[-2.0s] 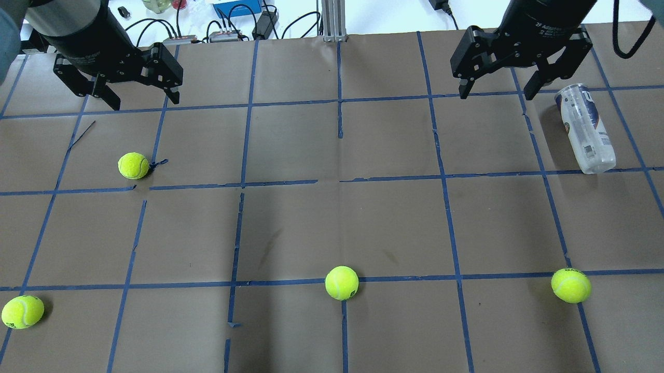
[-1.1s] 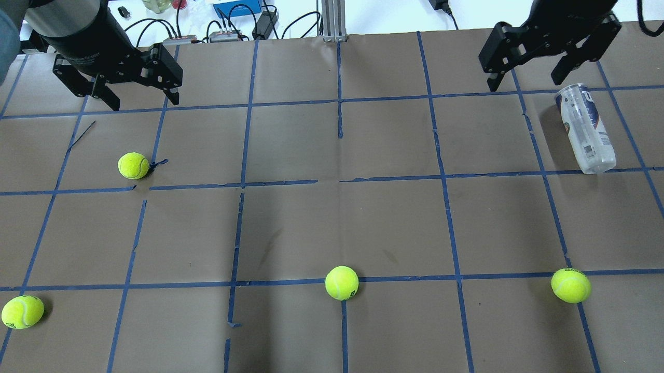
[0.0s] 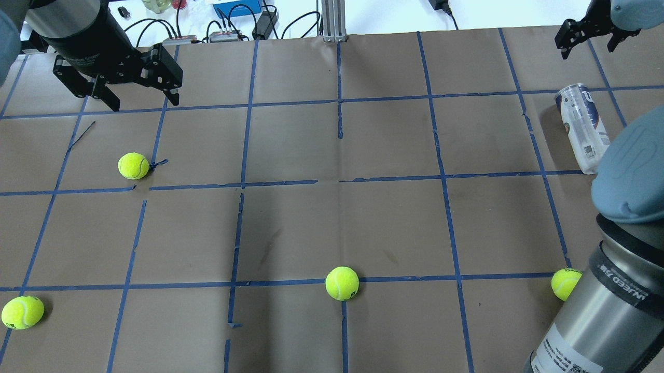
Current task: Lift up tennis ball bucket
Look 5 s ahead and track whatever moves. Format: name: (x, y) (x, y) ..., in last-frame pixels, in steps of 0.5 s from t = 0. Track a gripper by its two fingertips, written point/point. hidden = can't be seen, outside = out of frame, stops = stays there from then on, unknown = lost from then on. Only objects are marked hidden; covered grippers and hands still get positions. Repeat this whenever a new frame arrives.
clear tennis ball can with white label: (586, 128) (586, 128) (586, 129) (590, 120) (570, 105) (503, 98) (397, 118) (349, 147) (320, 165) stops
robot's right gripper: (568, 51)/(611, 45) (564, 83)/(604, 78) (560, 95)/(598, 91) (564, 93)/(592, 88) (550, 66)/(577, 58) (442, 69)/(464, 55) (346, 105)/(357, 82) (303, 151)/(303, 125) (281, 179)/(278, 153) (296, 169)/(292, 136) (344, 130)/(344, 95)

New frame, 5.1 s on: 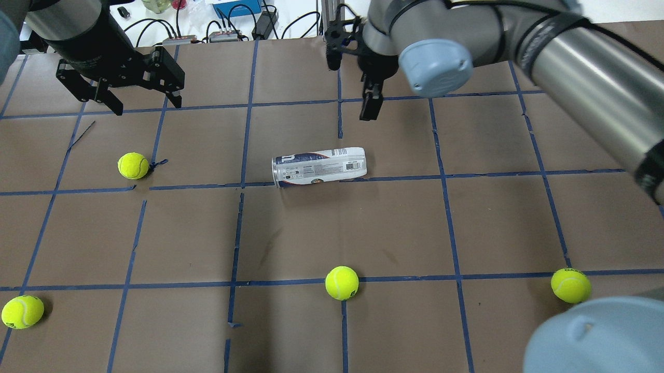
robot's left gripper: (123, 109)/(177, 102) (132, 120)/(185, 112) (135, 126)/(188, 119) (140, 123)/(191, 114) (149, 126)/(197, 115) (190, 142)/(231, 131) (230, 164)/(262, 152) (258, 161)/(284, 149) (274, 161)/(295, 148) (283, 160)/(301, 147) (287, 162)/(302, 150)
robot's right gripper: (356, 123)/(357, 88) (420, 103)/(431, 65) (437, 105)/(471, 74) (448, 90)/(498, 78) (458, 95)/(510, 88) (476, 96)/(531, 86) (477, 98)/(534, 91) stops

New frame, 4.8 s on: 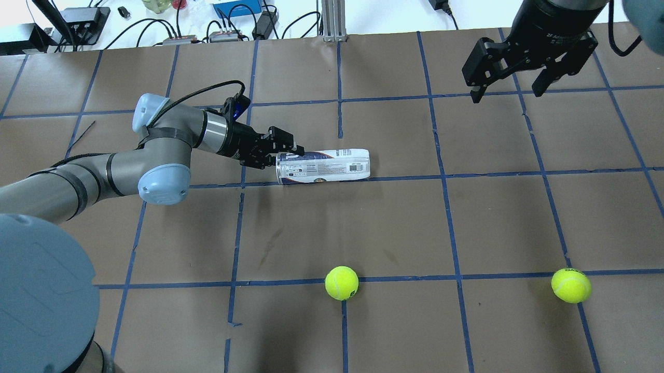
clear tennis ball can with white label: (324, 167) (322, 161) (316, 151) (298, 130) (264, 104) (277, 102) (289, 101) stops
robot's left gripper: (286, 163)/(302, 151) (291, 152)/(298, 146) (292, 131)/(293, 129) (265, 95)/(267, 93) (263, 70)/(266, 69) (283, 75)/(286, 75) (296, 77)/(298, 77) (297, 82)/(299, 83) (290, 81)/(299, 84) (276, 70)/(305, 78) (223, 77)/(269, 84)
robot's right gripper: (476, 98)/(533, 92) (478, 97)/(535, 92) (477, 97)/(534, 92) (478, 98)/(535, 92) (473, 97)/(532, 93) (454, 101)/(513, 100) stops

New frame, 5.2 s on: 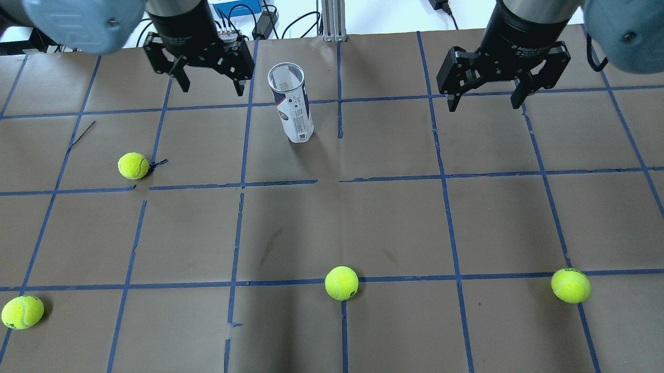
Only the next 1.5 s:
robot's left gripper: (190, 89)/(240, 92) (169, 120)/(220, 115) (167, 122)/(218, 116) (160, 122)/(211, 117)

